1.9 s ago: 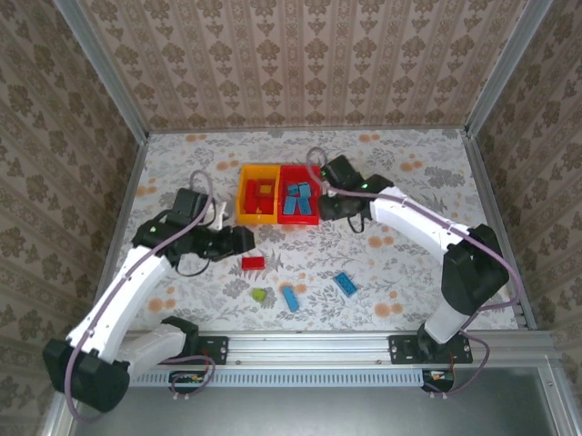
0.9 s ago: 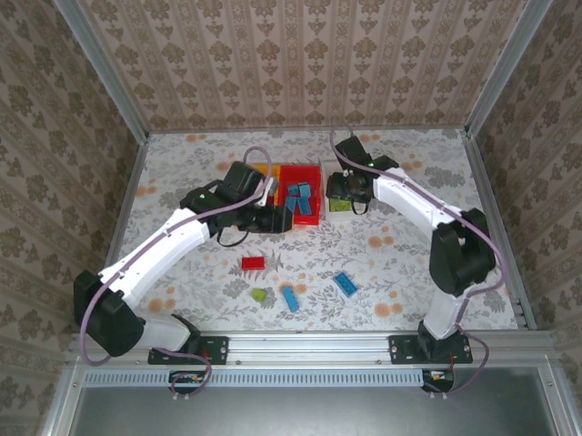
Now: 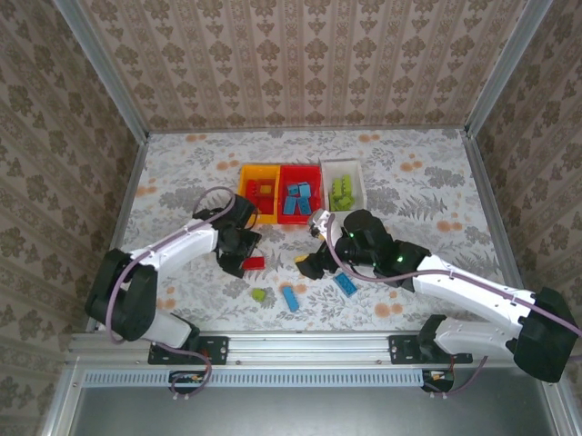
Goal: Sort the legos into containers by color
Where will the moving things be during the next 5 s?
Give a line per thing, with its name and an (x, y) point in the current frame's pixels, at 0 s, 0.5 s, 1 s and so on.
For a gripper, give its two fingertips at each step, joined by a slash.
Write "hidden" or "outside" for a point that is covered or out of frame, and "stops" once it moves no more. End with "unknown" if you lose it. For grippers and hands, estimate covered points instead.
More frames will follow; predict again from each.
red lego brick: (253, 263) (253, 263) (249, 243) hidden (257, 202) (258, 205) (258, 205) (258, 205) (258, 205) (258, 205) hidden
robot's left gripper: (243, 270)/(254, 248) (253, 271)/(257, 257) (246, 247)/(251, 239) (250, 187)/(258, 182) (253, 201)/(263, 198) (251, 202)/(264, 198) (218, 215)/(236, 208) (189, 272)/(207, 264) (184, 290)/(204, 282) (201, 281)/(219, 274) (270, 212)/(288, 209)
robot's right gripper: (296, 258)/(312, 235) (298, 261)/(314, 237) (298, 258)/(315, 235) (298, 225)/(319, 208) (296, 216)/(318, 202) (296, 217)/(318, 203) (269, 287)/(280, 259) (254, 311)/(262, 283) (255, 303)/(259, 290) (259, 276)/(262, 269) (334, 192)/(341, 191)

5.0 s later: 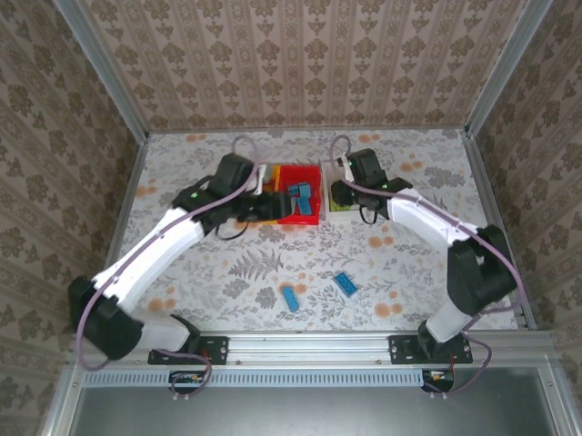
narrow blue lego brick: (290, 298) (290, 298) (290, 298) (290, 298) (290, 298) (289, 298) (287, 285) (291, 230) (295, 189) (295, 193) (296, 202)
robot's left gripper: (272, 210)/(289, 208) (314, 177)/(332, 178) (319, 181)/(337, 184) (308, 199)/(328, 203) (272, 274)/(295, 271) (278, 303)/(300, 297) (283, 296)/(289, 295) (287, 208)/(294, 206) (292, 190)/(298, 190) (286, 194)/(298, 195) (285, 195)/(299, 196)
robot's right gripper: (335, 192)/(342, 190) (337, 175)/(344, 175) (330, 175)/(340, 177) (332, 164)/(344, 166) (315, 244)/(332, 233) (320, 267)/(336, 249) (321, 264)/(339, 247) (336, 232)/(357, 223) (332, 205)/(355, 200) (333, 207)/(355, 202) (337, 236)/(357, 231)

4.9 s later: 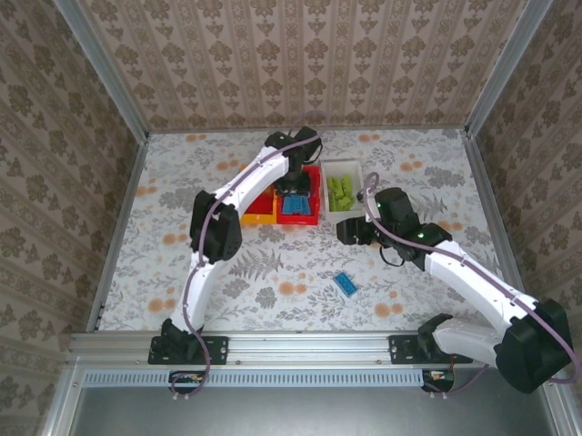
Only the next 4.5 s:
wide blue lego brick: (345, 284) (345, 284) (345, 284) (311, 221) (306, 203) stops
robot's left gripper: (286, 194)/(299, 195) (271, 222)/(288, 221) (265, 263)/(281, 262) (258, 232)/(275, 231) (259, 212)/(276, 209) (260, 207)/(277, 205) (253, 207)/(271, 204) (190, 227)/(219, 212) (151, 240)/(184, 230) (163, 212)/(194, 207)
robot's right gripper: (338, 228)/(359, 224) (332, 279)/(350, 270) (338, 285)/(348, 280) (305, 221)/(313, 218) (298, 186)/(307, 185) (296, 187)/(311, 186) (301, 181)/(317, 180) (349, 217)/(384, 216) (407, 216)/(441, 223) (403, 201)/(434, 207)

